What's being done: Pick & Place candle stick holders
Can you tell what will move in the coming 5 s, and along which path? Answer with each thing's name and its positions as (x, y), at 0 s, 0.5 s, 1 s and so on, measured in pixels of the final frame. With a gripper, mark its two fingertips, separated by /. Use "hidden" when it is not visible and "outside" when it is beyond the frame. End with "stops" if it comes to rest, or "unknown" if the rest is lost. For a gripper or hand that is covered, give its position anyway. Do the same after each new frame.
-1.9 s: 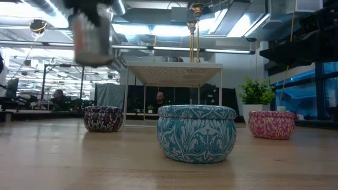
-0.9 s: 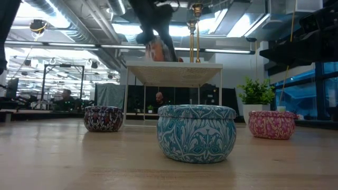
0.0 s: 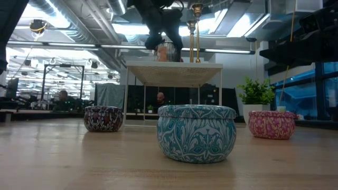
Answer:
robot's left gripper: (170, 58)/(181, 48) (168, 35)/(176, 25) (142, 49)/(145, 47) (151, 71)/(152, 71) (161, 66)/(161, 66) (133, 65)/(133, 65) (105, 42)/(105, 41) (83, 32)/(82, 32) (66, 24)/(66, 23) (58, 22)/(49, 12) (43, 47)/(14, 28)

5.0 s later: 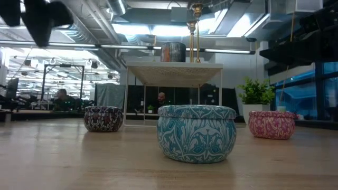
dark floral candle tin: (104, 119) (104, 119) (104, 119) (104, 119) (104, 119) (104, 119) (104, 119) (106, 119) (107, 116) (114, 96) (119, 57)
robot's left gripper: (43, 47)/(14, 28) (85, 56)/(72, 39) (122, 59)/(120, 44) (117, 99)/(115, 101) (110, 104)/(103, 105) (104, 123)/(92, 125) (114, 120)/(107, 123) (114, 119)/(110, 123) (115, 117)/(110, 119) (123, 100)/(117, 98) (129, 64)/(121, 54)

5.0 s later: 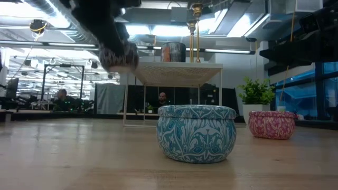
dark floral candle tin: (119, 57) (124, 50) (129, 42) (130, 50) (130, 56) hidden hidden hidden hidden hidden hidden
robot's left gripper: (129, 64)/(121, 54) (133, 25)/(128, 10) (134, 43)/(135, 35) (134, 51)/(139, 46) (134, 63)/(140, 62) (146, 67)/(152, 67) (151, 74)/(157, 75) (152, 73)/(158, 74) (151, 75)/(157, 75) (150, 74)/(157, 75) (153, 72)/(159, 73)

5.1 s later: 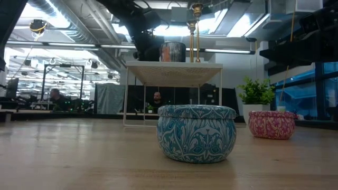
robot's left gripper: (154, 71)/(160, 72) (150, 55)/(156, 57) (148, 51)/(154, 50) (163, 39)/(164, 36) (173, 26)/(170, 19) (186, 9)/outside (189, 28)/(180, 18) (182, 79)/(180, 80) (182, 67)/(184, 67) (174, 47)/(163, 35) (168, 69)/(131, 58)

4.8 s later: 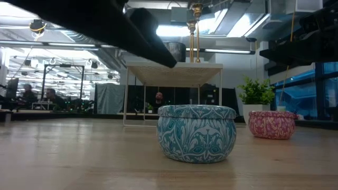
blue patterned candle tin: (196, 134) (196, 134) (196, 134) (202, 134) (202, 134) (207, 132) (190, 109) (174, 85) (157, 62) (126, 27) (134, 45)
robot's left gripper: (171, 63)/(141, 50) (167, 65)/(120, 58) (186, 100)/(153, 95) (197, 124)/(170, 126) (211, 120)/(191, 114) (213, 129)/(202, 128) (215, 129)/(214, 129) (188, 113)/(186, 114) (158, 66)/(160, 60) (128, 31)/(130, 23) (133, 46)/(139, 41)

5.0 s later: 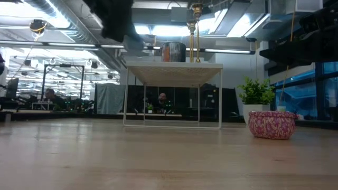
robot's left gripper: (133, 46)/(139, 41) (147, 66)/(152, 64) (149, 69)/(154, 66) (150, 70)/(155, 67) (151, 67)/(158, 64) (147, 67)/(156, 66) (150, 64)/(158, 64) (146, 52)/(152, 56) (139, 38)/(145, 37) (159, 28)/(157, 22) (197, 8)/outside

